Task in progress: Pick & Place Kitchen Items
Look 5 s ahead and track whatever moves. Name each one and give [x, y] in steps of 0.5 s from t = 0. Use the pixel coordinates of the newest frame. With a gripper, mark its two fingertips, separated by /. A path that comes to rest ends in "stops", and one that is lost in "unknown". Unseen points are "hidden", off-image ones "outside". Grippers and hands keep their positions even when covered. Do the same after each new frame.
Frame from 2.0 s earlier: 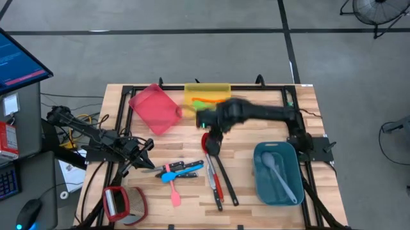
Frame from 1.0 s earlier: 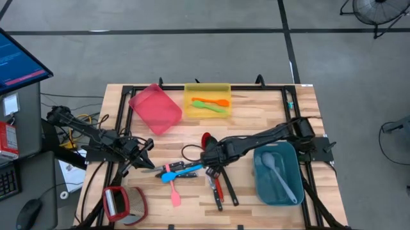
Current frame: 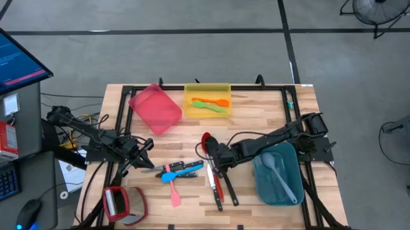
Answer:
black serving spoon: [222, 169] [224, 168] [225, 167] [224, 160] [222, 154] [257, 158] [289, 168] [298, 179] [290, 183] [286, 182] [285, 182]
robot's right gripper: [218, 168]/[225, 161] [220, 166]/[227, 160] [222, 165]/[228, 159] [225, 162]/[227, 160] [220, 154]/[222, 153] [248, 153]/[249, 151] [288, 168]/[289, 167] [291, 177]/[294, 175] [281, 180]/[283, 178] [278, 180]/[280, 177] [274, 181]/[280, 174]

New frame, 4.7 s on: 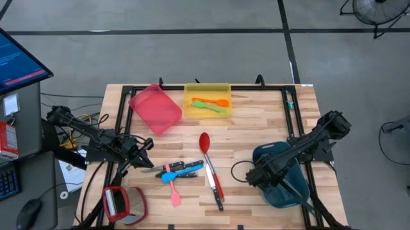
red serving spoon: [211, 165] [211, 165] [211, 165] [211, 165] [211, 165] [211, 164] [213, 163] [204, 162] [200, 169] stops
robot's right gripper: [277, 181]/[280, 177] [274, 180]/[281, 172] [237, 170]/[243, 164] [211, 166]/[218, 160] [204, 163]/[210, 157] [206, 163]/[210, 159] [208, 160]/[209, 158] [206, 152]/[206, 152] [208, 145]/[209, 144] [206, 164]/[210, 154] [200, 170]/[204, 159]

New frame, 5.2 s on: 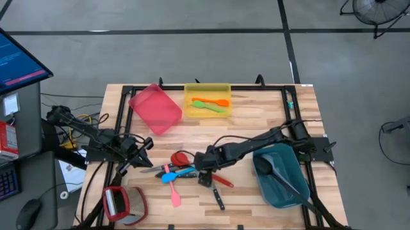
red serving spoon: [200, 169] [201, 167] [202, 162] [210, 152] [252, 152] [285, 164] [285, 175] [284, 186] stops
robot's right gripper: [199, 174]/[203, 163] [202, 175]/[205, 166] [204, 168]/[205, 166] [207, 154]/[208, 153] [251, 155]/[253, 154] [282, 166]/[284, 166] [293, 183]/[295, 183] [287, 189]/[289, 189] [283, 189]/[285, 188] [282, 189]/[283, 189] [285, 188]/[287, 188]

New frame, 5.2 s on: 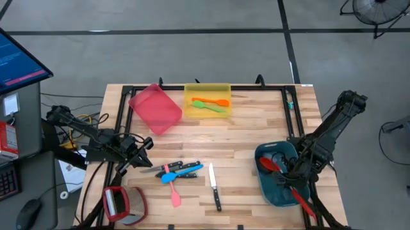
robot's right gripper: [285, 187]/[287, 187] [286, 187]/[288, 186] [286, 187]/[288, 186] [284, 186]/[287, 185] [284, 185]/[287, 185] [281, 186]/[289, 184] [278, 184]/[285, 183] [247, 166]/[249, 167] [224, 161]/[225, 161] [202, 157]/[203, 153] [187, 169]/[186, 158]

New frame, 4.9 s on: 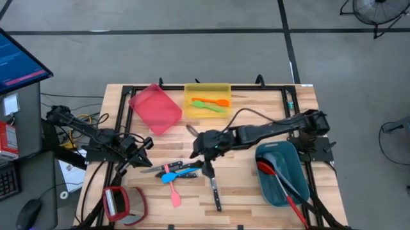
robot's right gripper: [190, 166]/[190, 157] [174, 174]/[173, 163] [173, 177]/[171, 167] [177, 179]/[176, 169] [177, 177]/[177, 172] stops

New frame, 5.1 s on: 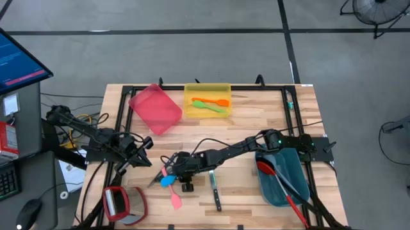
blue silicone spatula: [179, 174] [178, 174] [177, 174] [176, 173] [175, 173] [174, 169] [184, 159] [202, 135] [206, 94] [201, 84] [201, 88]
robot's right gripper: [175, 179]/[175, 175] [171, 175]/[171, 175] [172, 175]/[172, 174] [174, 177]/[173, 170] [175, 176]/[175, 172] [175, 172]/[175, 171] [185, 157]/[185, 156] [203, 148]/[202, 147] [204, 99]/[204, 98] [195, 91]/[195, 91] [207, 94]/[206, 93]

